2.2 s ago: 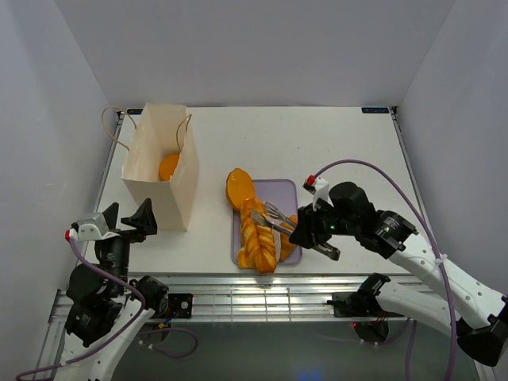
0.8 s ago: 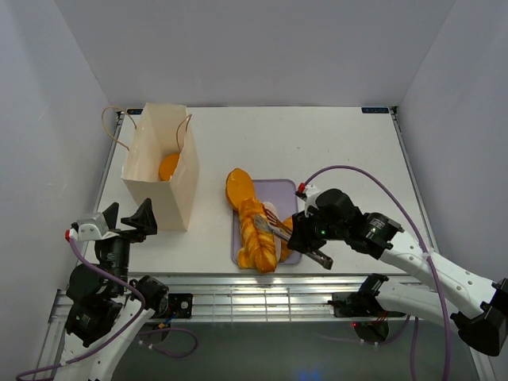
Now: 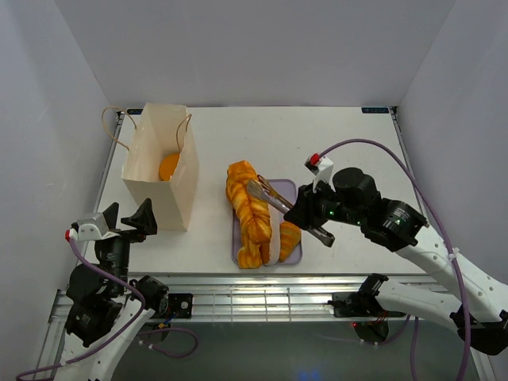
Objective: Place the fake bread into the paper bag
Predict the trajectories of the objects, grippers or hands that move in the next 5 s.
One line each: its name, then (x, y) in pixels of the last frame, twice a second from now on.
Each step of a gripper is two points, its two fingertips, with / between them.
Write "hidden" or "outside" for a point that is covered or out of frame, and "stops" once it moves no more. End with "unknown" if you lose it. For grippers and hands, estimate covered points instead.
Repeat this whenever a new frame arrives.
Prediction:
large braided loaf: (249, 202) (218, 160) (186, 122) (155, 104) (146, 109) (148, 124) (152, 143) (160, 165) stops
metal tongs: (291, 211) (266, 173) (239, 139) (207, 122) (193, 125) (191, 136) (191, 146) (201, 139) (259, 138) (286, 184) (280, 190)
robot's right gripper: (284, 216)/(290, 212) (268, 172)/(274, 167) (234, 146)/(240, 141) (200, 127)/(206, 123) (189, 129)/(195, 125) (187, 147)/(194, 142) (187, 154)/(197, 148) (189, 148)/(198, 141) (251, 141)/(262, 131) (278, 189)/(291, 184) (273, 196)/(286, 191)

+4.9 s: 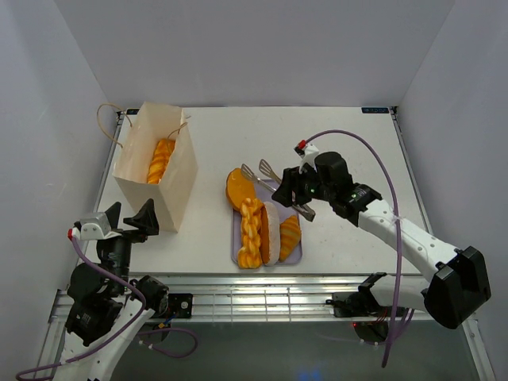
oval orange bread slice: (240, 190) (240, 190) (240, 190) (240, 190) (240, 190) (238, 190) (240, 184) (246, 173) (238, 151) (209, 97) (176, 73)
metal tongs: (279, 190) (281, 188) (281, 190) (277, 193) (275, 194) (277, 191) (281, 188) (286, 181) (284, 164) (269, 114) (238, 88)
robot's right gripper: (273, 196)/(285, 192) (278, 188)/(289, 185) (275, 196)/(286, 192) (272, 198)/(281, 193) (271, 199)/(277, 196) (273, 196)/(277, 194) (276, 192)/(279, 190) (282, 185)/(285, 183) (281, 169)/(284, 167) (269, 124)/(271, 120) (239, 95)/(241, 92)

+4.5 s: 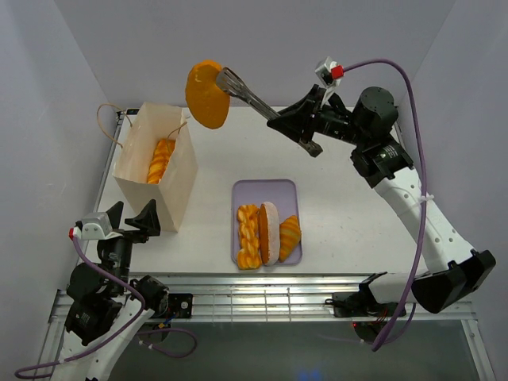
oval orange bread slice: (207, 94) (174, 72) (158, 84) (157, 106) (157, 153) (154, 174) stops
metal tongs: (268, 112) (237, 86) (216, 93) (208, 108) (208, 113) (219, 101) (264, 128) (296, 190) (303, 221) (305, 238) (300, 237)
robot's right gripper: (267, 121)/(269, 117) (237, 94)/(239, 91) (215, 100)/(216, 97) (207, 119)/(209, 115) (207, 124)/(211, 118) (218, 112)/(223, 105) (260, 137)/(269, 131) (289, 193)/(300, 188) (300, 233)/(312, 229) (298, 243)/(310, 240) (293, 242)/(304, 239)

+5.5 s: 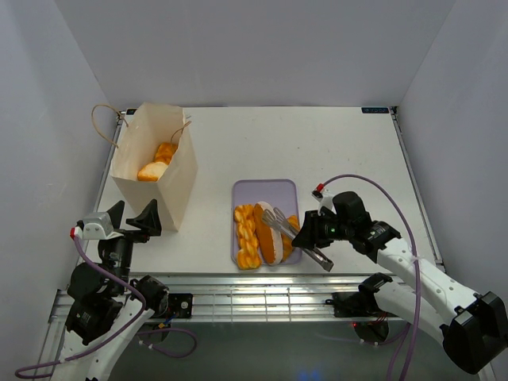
long white-crusted bread slice: (268, 233) (268, 226) (256, 193) (236, 147) (180, 109) (129, 113) (134, 133) (142, 138) (163, 163) stops
metal tongs: (298, 239) (298, 228) (291, 200) (277, 161) (228, 122) (178, 121) (175, 141) (177, 143) (172, 127) (206, 112) (285, 166)
robot's right gripper: (292, 243)/(299, 241) (292, 231)/(299, 230) (290, 211)/(296, 209) (272, 165)/(276, 163) (227, 131)/(230, 127) (178, 131)/(181, 127) (174, 150)/(178, 146) (175, 152)/(183, 146) (169, 138)/(178, 130) (204, 127)/(214, 116) (286, 176)/(300, 172)

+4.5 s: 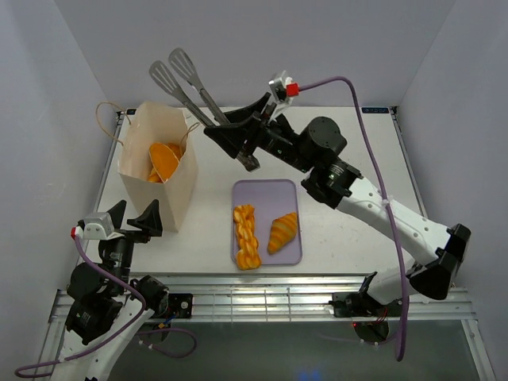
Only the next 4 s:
metal tongs: (208, 111) (289, 169) (321, 199) (324, 207) (322, 209) stops
robot's left gripper: (124, 200)/(155, 199) (124, 200)/(155, 199) (124, 200)/(155, 199) (124, 200)/(155, 199) (124, 200)/(155, 199) (124, 200)/(155, 199) (121, 199)/(152, 197) (107, 175)/(141, 172) (145, 167)/(178, 167)
robot's right gripper: (204, 127)/(214, 116) (286, 176)/(300, 172) (318, 203)/(331, 204) (315, 208)/(330, 209) (313, 210)/(330, 212) (311, 209)/(331, 211) (305, 190)/(328, 191) (306, 171)/(330, 169) (327, 169)/(354, 170)

